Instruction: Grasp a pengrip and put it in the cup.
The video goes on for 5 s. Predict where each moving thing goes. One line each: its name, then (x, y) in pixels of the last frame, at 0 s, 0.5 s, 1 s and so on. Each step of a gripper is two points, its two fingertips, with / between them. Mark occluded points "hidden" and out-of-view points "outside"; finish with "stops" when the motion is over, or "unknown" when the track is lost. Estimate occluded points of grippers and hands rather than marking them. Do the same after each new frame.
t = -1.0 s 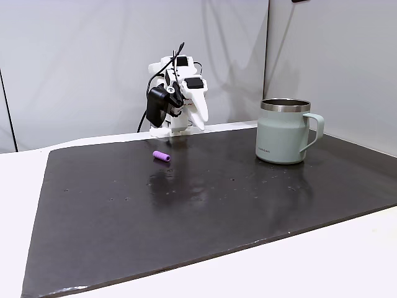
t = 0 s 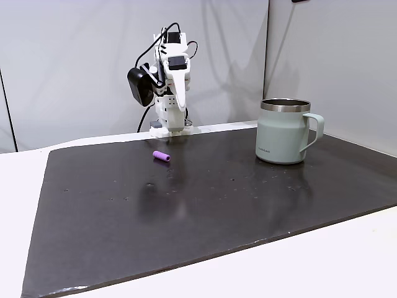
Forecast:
purple pen grip: (161, 156) (161, 156) (161, 156) (161, 156) (161, 156) (161, 156) (162, 156) (171, 139) (206, 107) (260, 86) hidden
white robot gripper: (182, 109)/(181, 110) (154, 112)/(156, 112) (149, 129)/(151, 129) (149, 143)/(152, 137) (153, 158)/(157, 147) (154, 166)/(161, 153) (155, 165)/(162, 154) (168, 143)/(170, 138) (204, 109)/(204, 107) (261, 87)/(256, 87) (295, 70)/(279, 84)

